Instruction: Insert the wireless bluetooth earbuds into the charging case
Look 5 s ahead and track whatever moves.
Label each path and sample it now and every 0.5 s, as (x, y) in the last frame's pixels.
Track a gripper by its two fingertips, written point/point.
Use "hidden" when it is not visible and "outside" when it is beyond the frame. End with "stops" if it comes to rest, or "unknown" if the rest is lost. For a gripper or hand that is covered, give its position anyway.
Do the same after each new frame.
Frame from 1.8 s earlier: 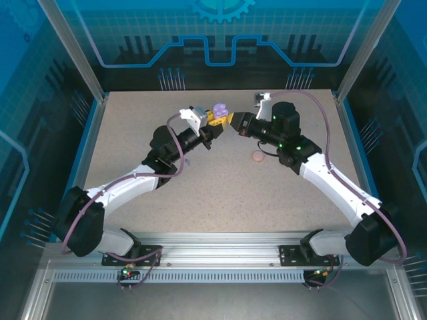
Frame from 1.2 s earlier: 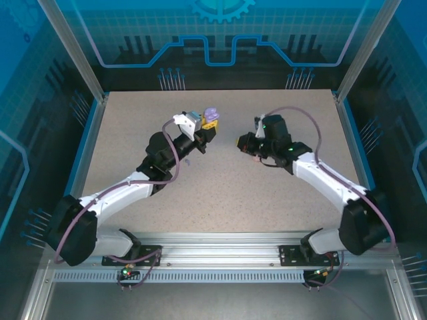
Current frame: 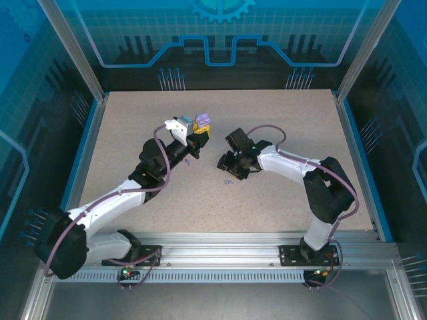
robot's right gripper: (222, 168)/(232, 174) (224, 176)/(234, 176) (218, 186)/(228, 186) (224, 181)/(235, 181) (222, 183)/(231, 184) (223, 184)/(230, 185) (225, 184)/(229, 184) (227, 182)/(228, 181) (234, 174)/(234, 174) (233, 183)/(236, 181) (228, 181)/(237, 179)

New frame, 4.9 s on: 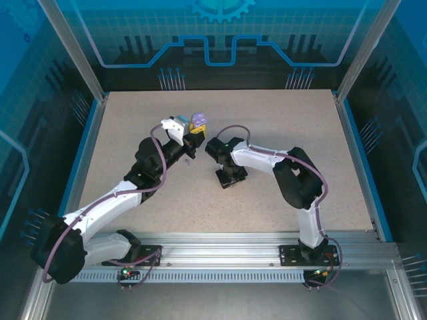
purple charging case: (198, 120) (199, 120) (199, 120) (199, 120) (200, 121) (209, 127) (221, 125) (228, 121) stops
purple earbud: (233, 185) (234, 185) (234, 185) (234, 185) (237, 181) hidden hidden hidden (232, 121) stops
robot's left gripper: (200, 123)/(204, 125) (200, 123)/(204, 125) (200, 123)/(204, 125) (200, 123)/(204, 125) (201, 123)/(205, 126) (209, 129)/(212, 132) (228, 127)/(231, 131) (230, 123)/(233, 127) stops
robot's right gripper: (228, 185)/(236, 181) (230, 180)/(239, 181) (230, 183)/(238, 184) (231, 182)/(236, 183) (237, 181)/(239, 181) (247, 128)/(249, 128) (240, 110)/(242, 109) (238, 114)/(240, 113) (236, 117)/(237, 116) stops

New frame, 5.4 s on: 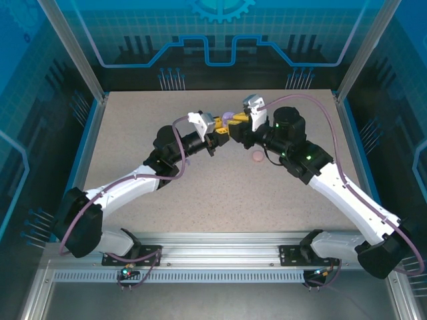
purple charging case: (228, 120) (228, 119) (227, 119) (227, 118) (215, 114) (196, 108) (177, 102) (169, 99) stops
purple earbud: hidden (233, 121) (231, 121) (230, 120) (218, 115) (200, 108) (182, 101) (173, 99) stops
robot's left gripper: (230, 122)/(233, 126) (230, 121)/(232, 125) (228, 119)/(231, 123) (228, 119)/(231, 123) (227, 119)/(230, 123) (212, 116)/(216, 119) (176, 102)/(181, 104) (171, 101)/(175, 103) stops
robot's right gripper: (229, 122)/(234, 118) (245, 105)/(260, 101) (243, 113)/(246, 112) (225, 126)/(225, 126) (237, 117)/(237, 117) (240, 119)/(247, 119) (199, 154)/(210, 151) (182, 161)/(191, 156) (185, 162)/(192, 157) (185, 162)/(189, 159) (186, 161)/(188, 160)

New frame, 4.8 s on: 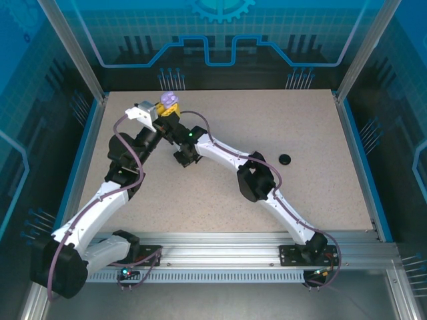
purple charging case: (169, 100) (169, 100) (175, 107) (190, 111) (205, 114) (220, 118) stops
purple earbud: (173, 99) (173, 99) (179, 108) hidden hidden hidden hidden hidden hidden hidden hidden
robot's left gripper: (171, 102)/(176, 104) (171, 102)/(176, 104) (177, 109)/(181, 111) (206, 127)/(209, 130) (222, 120)/(225, 124) stops
robot's right gripper: (186, 161)/(187, 160) (194, 163)/(195, 162) (217, 134)/(217, 133) (228, 102)/(229, 102) (223, 108)/(223, 108) (221, 109)/(222, 109) (220, 111)/(220, 110) stops

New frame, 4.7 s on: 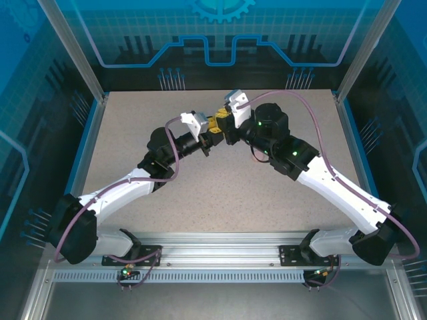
purple charging case: (220, 120) (220, 119) (220, 118) (220, 118) (220, 119) (220, 118) hidden (220, 121) (219, 126) (219, 129) (219, 130)
purple earbud: hidden hidden hidden hidden hidden hidden hidden (223, 123) (223, 127) (222, 131) (222, 131)
purple earbud: hidden hidden (220, 116) (219, 118) (219, 119) hidden (232, 141) (271, 190) (286, 196) (299, 201) (298, 201)
robot's left gripper: (223, 121)/(226, 125) (223, 120)/(226, 124) (223, 120)/(226, 124) (222, 120)/(225, 123) (222, 120)/(225, 124) (223, 121)/(226, 125) (222, 117)/(225, 121) (221, 123)/(224, 127) (220, 132)/(223, 135) stops
robot's right gripper: (218, 114)/(219, 113) (220, 110)/(221, 109) (224, 105)/(224, 105) (223, 110)/(223, 110) (222, 112)/(222, 112) (222, 115)/(225, 114) (211, 111)/(225, 103) (234, 105)/(251, 103) (269, 162)/(285, 169) (292, 186)/(307, 198) (293, 187)/(307, 199)

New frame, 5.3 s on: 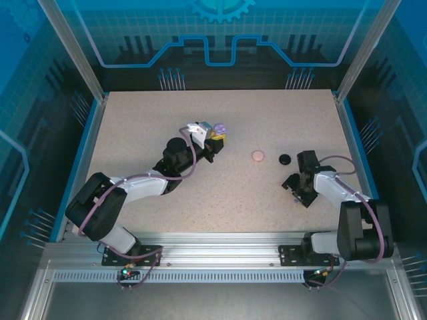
purple charging case: (219, 130) (220, 130) (220, 130) (220, 130) (220, 130) (222, 131) (225, 133) (227, 126) stops
purple earbud: (298, 201) hidden (273, 195) (273, 195) hidden hidden hidden hidden hidden (225, 125) (225, 124)
robot's left gripper: (221, 132)/(224, 135) (221, 132)/(224, 135) (221, 132)/(224, 135) (221, 133)/(224, 135) (221, 133)/(224, 135) (222, 134)/(225, 136) (226, 135)/(228, 139) (230, 127)/(232, 131) stops
robot's right gripper: (288, 188)/(300, 200) (263, 180)/(277, 190) (272, 189)/(285, 198) (273, 192)/(280, 199) (275, 194)/(279, 198) (274, 186)/(276, 188) (263, 128)/(265, 128) (239, 112)/(241, 111) (228, 117)/(229, 116) (231, 118)/(232, 117) (234, 117)/(235, 117)

